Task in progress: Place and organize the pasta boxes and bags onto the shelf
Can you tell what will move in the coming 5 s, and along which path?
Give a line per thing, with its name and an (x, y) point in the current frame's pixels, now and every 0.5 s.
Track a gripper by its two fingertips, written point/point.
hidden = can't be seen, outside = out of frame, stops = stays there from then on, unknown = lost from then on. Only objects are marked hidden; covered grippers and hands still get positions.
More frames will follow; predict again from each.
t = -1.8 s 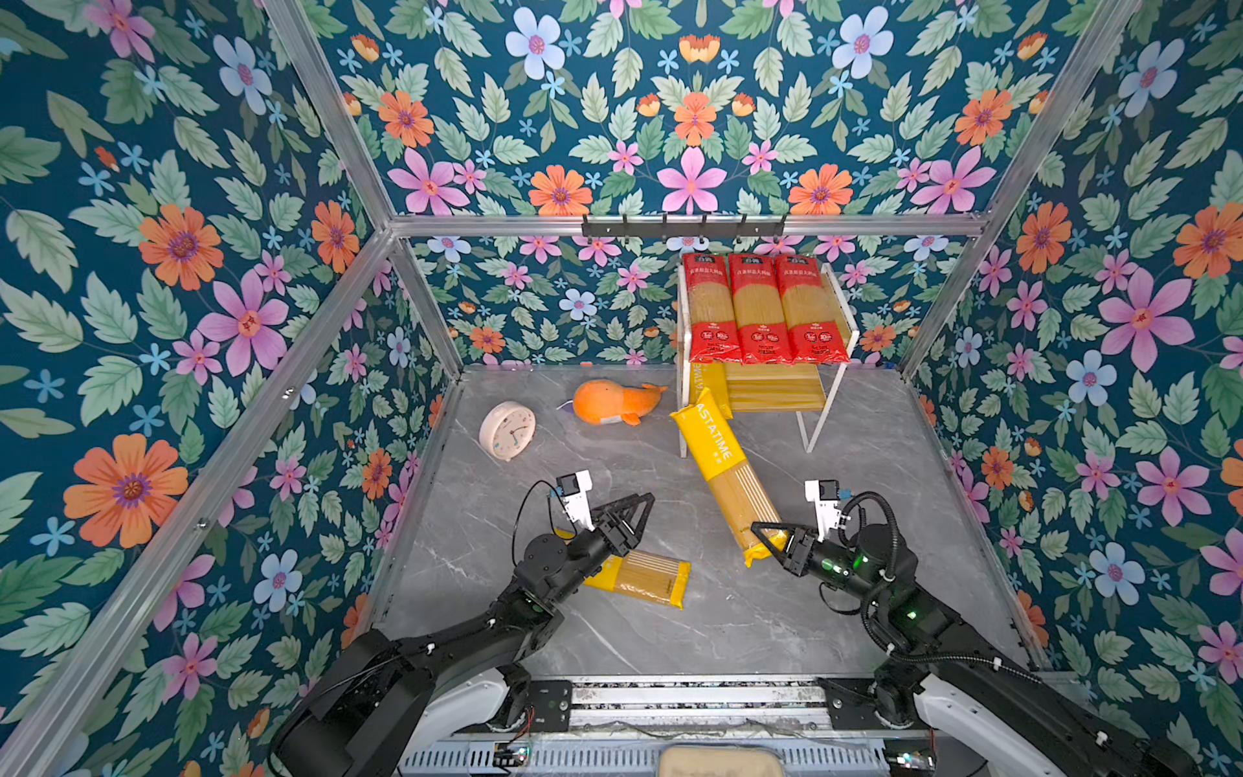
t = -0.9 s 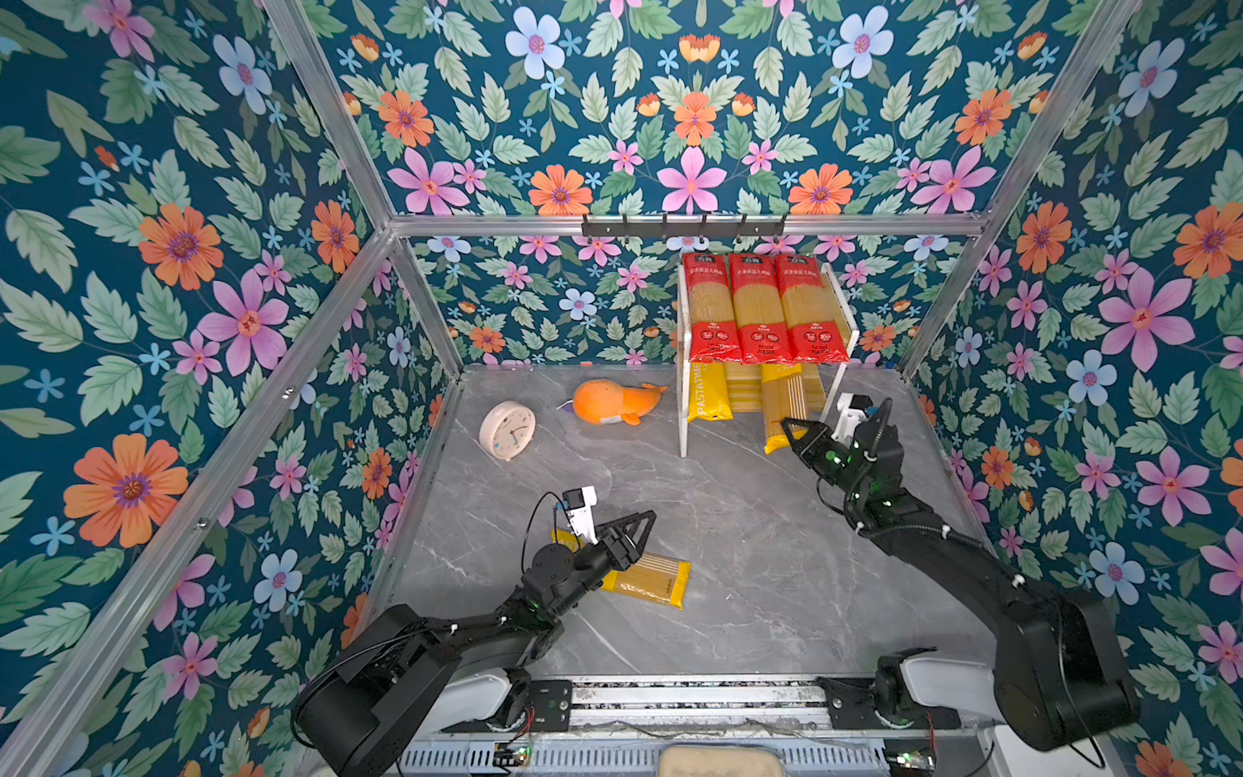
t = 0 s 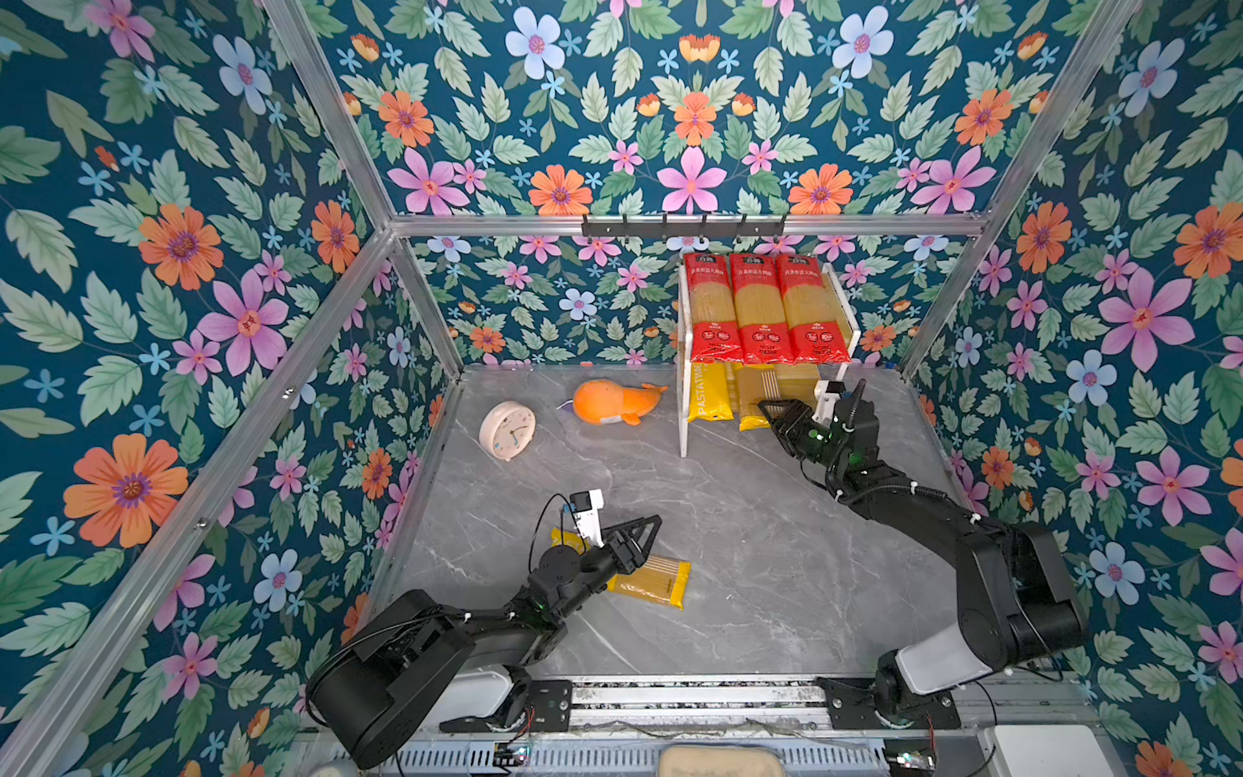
robot's left gripper: (644, 520)/(658, 518) (649, 522)/(663, 521) (648, 520)/(663, 520) (647, 521)/(662, 520) (630, 518)/(649, 513) (581, 556)/(601, 545) (552, 559)/(574, 545) (591, 570)/(614, 558) (618, 599)/(642, 589) (596, 577)/(617, 564) (596, 576)/(614, 564)
robot's right gripper: (761, 403)/(769, 418) (761, 407)/(763, 410) (756, 405)/(757, 406) (756, 406)/(762, 419) (733, 471)/(744, 483) (646, 581)/(665, 570) (594, 586)/(613, 578) (641, 517)/(662, 517) (650, 542)/(670, 544) (649, 602)/(669, 603) (643, 565)/(664, 570)

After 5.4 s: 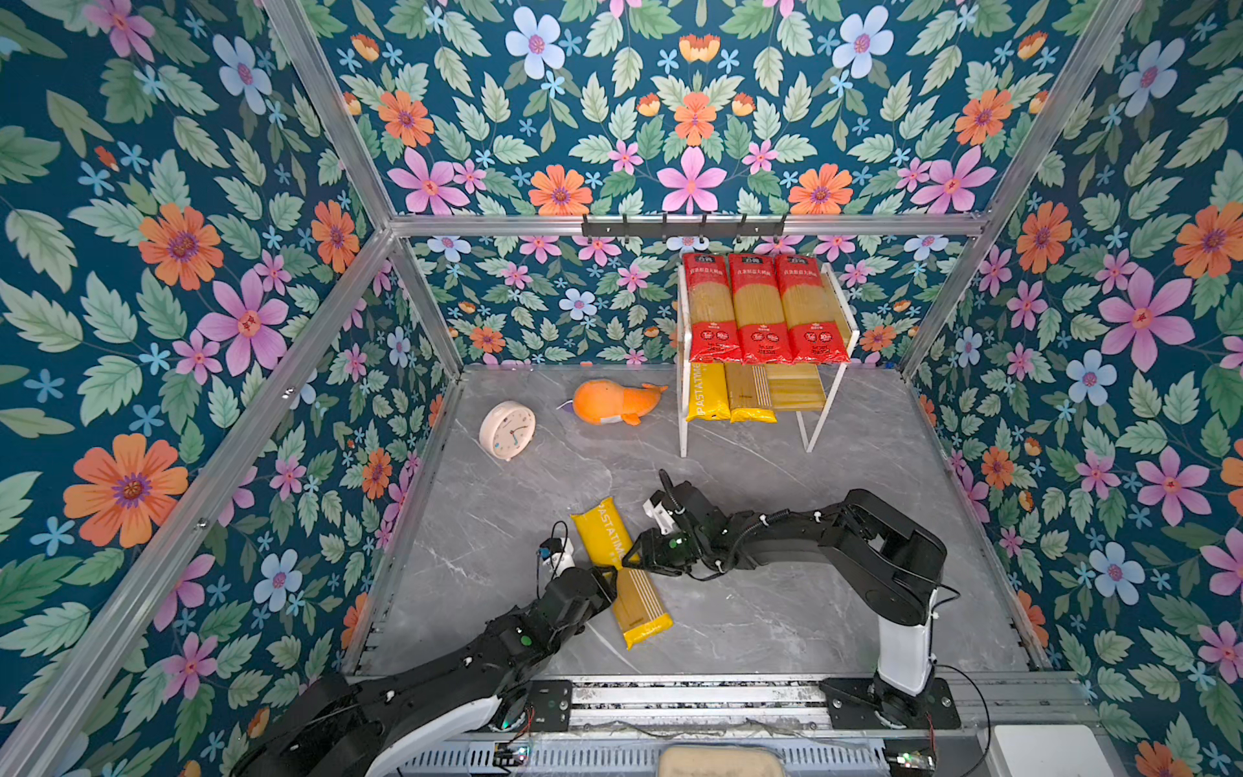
yellow spaghetti bag: (623, 571) (623, 569) (647, 550) (655, 486) (653, 482) (659, 473) (662, 458) (695, 451) (709, 451) (739, 443) (769, 436)
robot's left gripper: (602, 581)/(615, 572) (609, 573)/(618, 567) (610, 540)/(626, 534) (638, 525)/(657, 531) (669, 511)/(679, 524) (678, 509)/(682, 513) (680, 485)/(684, 486) (717, 476)/(721, 477) (727, 472)/(732, 471) (726, 484)/(735, 483) (686, 490)/(698, 490)
robot's right gripper: (625, 563)/(640, 567) (629, 565)/(634, 567) (650, 544)/(652, 545) (665, 497)/(666, 496) (673, 495)/(673, 493) (683, 498)/(689, 483) (715, 523)/(728, 519) (727, 514)/(733, 512) (742, 506)/(743, 506) (762, 507)/(764, 508) (792, 487)/(795, 490)

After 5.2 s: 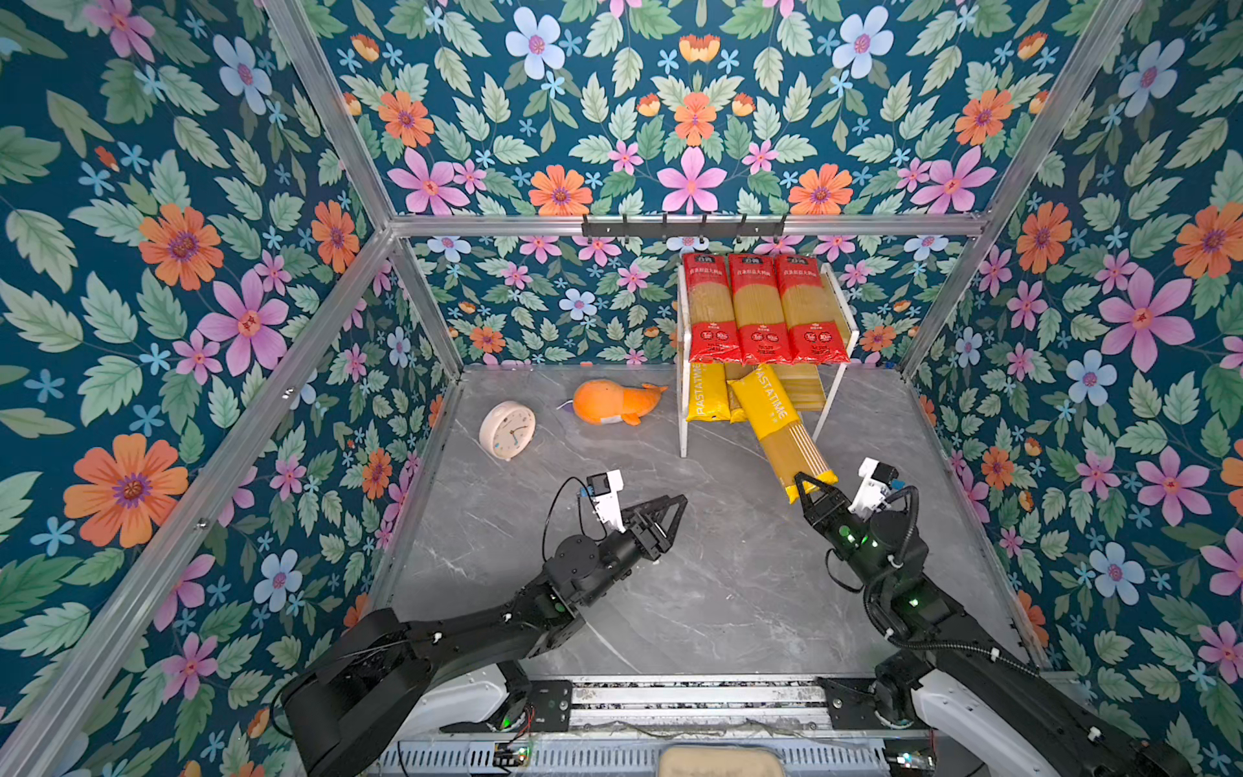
yellow spaghetti bag: (781, 433) (788, 407) (794, 381) (792, 379) stops
robot's left gripper: (669, 498)/(684, 498) (640, 524)/(660, 522) (637, 529)/(658, 526) (643, 527)/(663, 524) (642, 527)/(662, 524) (642, 526)/(662, 523) (638, 525)/(659, 522) (600, 492)/(633, 494) (493, 492)/(534, 482) (500, 476)/(540, 472) (491, 473)/(532, 467)
robot's right gripper: (797, 475)/(801, 479) (805, 405)/(808, 409) (796, 393)/(802, 407) (810, 403)/(816, 422) (801, 403)/(802, 412) (798, 406)/(798, 410) (798, 404)/(800, 420) (813, 462)/(826, 477) (860, 486)/(889, 498) (860, 488)/(891, 499) (850, 478)/(885, 487)

